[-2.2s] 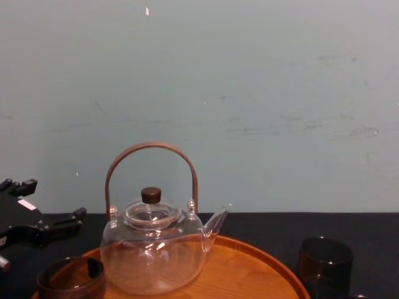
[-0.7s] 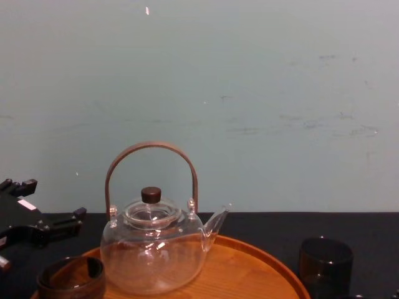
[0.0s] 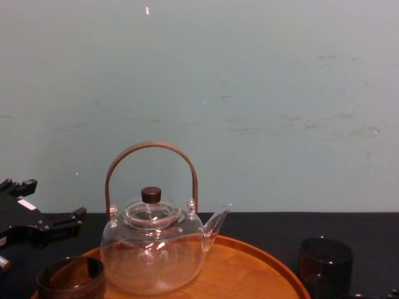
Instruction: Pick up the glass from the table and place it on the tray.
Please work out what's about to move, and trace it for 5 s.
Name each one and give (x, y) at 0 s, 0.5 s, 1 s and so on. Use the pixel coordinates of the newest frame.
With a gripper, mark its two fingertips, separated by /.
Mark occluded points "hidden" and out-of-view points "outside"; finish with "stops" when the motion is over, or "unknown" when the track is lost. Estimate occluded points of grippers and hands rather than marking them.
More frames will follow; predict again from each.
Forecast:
smoky brown glass: (348, 297) (348, 297) (337, 289) (320, 277) (302, 264) (283, 266) (263, 279) (244, 292) (239, 296) stops
right gripper: outside outside outside outside (274, 268)/(299, 227) (265, 276)/(287, 238) (251, 287)/(266, 257) (236, 298)/(246, 277) (231, 298)/(241, 290) (229, 298)/(240, 297) (229, 298)/(240, 297)

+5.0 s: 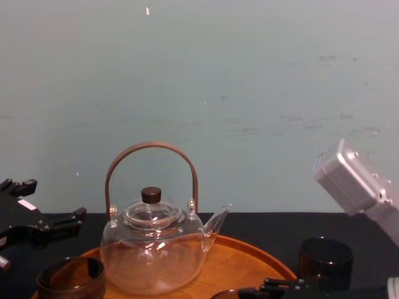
right gripper: (229, 298)/(240, 297) (229, 298)/(243, 297) (250, 298)/(265, 296) (270, 298)/(287, 295) (300, 297)/(320, 285) (345, 292)/(368, 261) (363, 284)/(392, 250) (353, 276)/(385, 248) (335, 271)/(368, 246) (323, 268)/(356, 244) (312, 264)/(346, 241)

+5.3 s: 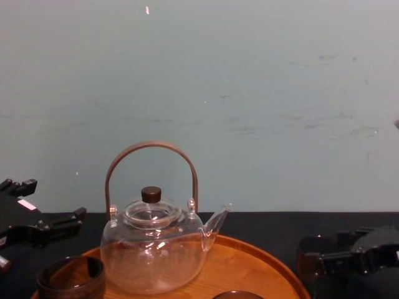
smoky brown glass: (323, 269) (322, 269) (322, 269) (322, 269) (323, 261) (311, 252) (290, 245) (268, 238) (254, 245) (251, 257) (251, 263)
right gripper: (305, 262)/(340, 239) (304, 265)/(337, 242) (303, 268)/(335, 245) (303, 269)/(334, 246) (307, 259)/(336, 238) (297, 249)/(324, 228) (275, 244)/(302, 221) (254, 238)/(279, 213) (241, 246)/(265, 219) (238, 258)/(262, 231) (239, 265)/(262, 238)

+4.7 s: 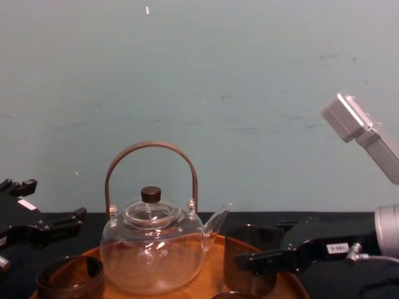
smoky brown glass: (251, 261) (252, 265) (253, 268) (253, 269) stops
right gripper: (238, 262)/(262, 235) (239, 266)/(262, 239) (239, 270)/(263, 242) (239, 271)/(263, 243) (238, 271)/(264, 241) (246, 272)/(270, 241) (288, 266)/(310, 234) (328, 233)/(357, 207) (350, 216)/(388, 196) (356, 222)/(396, 202) (358, 227)/(398, 207)

